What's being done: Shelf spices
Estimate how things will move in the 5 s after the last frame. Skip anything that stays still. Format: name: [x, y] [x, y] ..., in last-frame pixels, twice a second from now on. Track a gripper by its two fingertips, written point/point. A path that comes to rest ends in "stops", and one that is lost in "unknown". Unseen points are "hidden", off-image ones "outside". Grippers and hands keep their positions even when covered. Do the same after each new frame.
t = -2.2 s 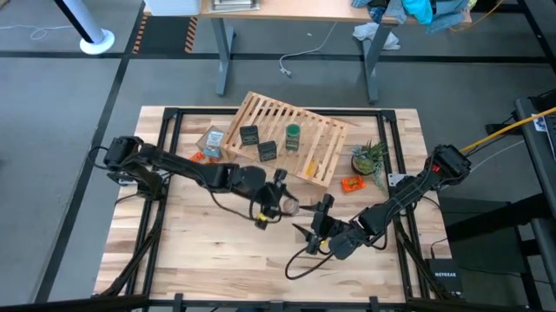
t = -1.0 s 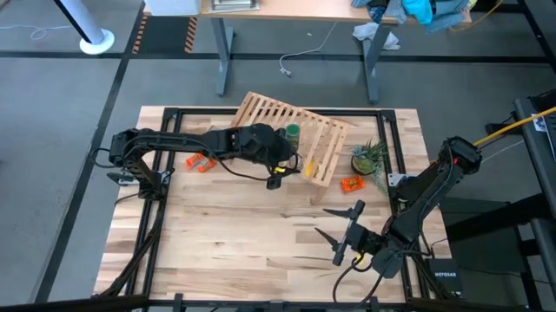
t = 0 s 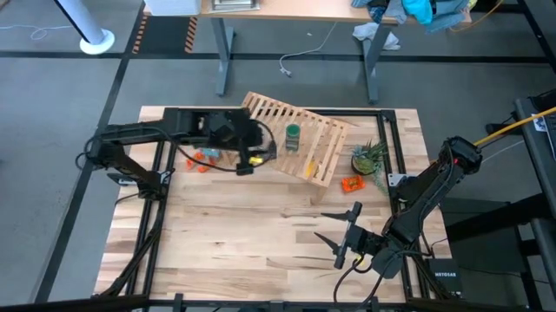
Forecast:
robot's left gripper: [266, 136]/[267, 147] [239, 146]/[241, 157] [240, 145]/[242, 156] [239, 143]/[242, 154] [243, 143]/[244, 154] [242, 139]/[244, 149] [241, 136]/[244, 150] [241, 137]/[243, 148] [229, 129]/[232, 141] [196, 147]/[197, 158] [204, 169]/[202, 180]
robot's right gripper: [315, 233]/[322, 215] [315, 234]/[321, 215] [315, 235]/[321, 216] [314, 236]/[320, 217] [314, 237]/[320, 218] [314, 237]/[320, 218] [314, 237]/[320, 218] [314, 238]/[320, 219] [315, 237]/[320, 218] [337, 244]/[342, 223] [338, 237]/[343, 217]

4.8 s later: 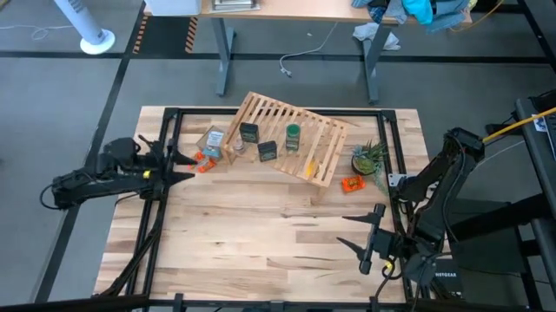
robot's left gripper: [198, 162]/[196, 173] [215, 180]/[211, 191] [212, 192]/[206, 204] [215, 183]/[212, 194] [216, 179]/[214, 191] [217, 180]/[214, 192] stops
robot's right gripper: [337, 239]/[342, 219] [338, 235]/[344, 215] [339, 237]/[344, 216] [357, 237]/[355, 214] [361, 226]/[358, 204] [363, 206]/[362, 187] [376, 228]/[366, 211] [377, 239]/[366, 223] [379, 241]/[368, 225] [369, 233]/[360, 216] [354, 216]/[346, 200]

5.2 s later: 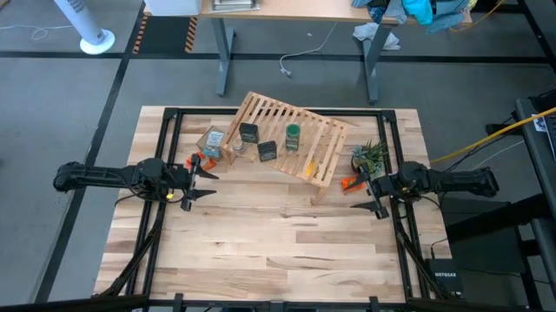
robot's left gripper: [219, 180]/[217, 191] [219, 166]/[219, 178] [220, 169]/[220, 180] stops

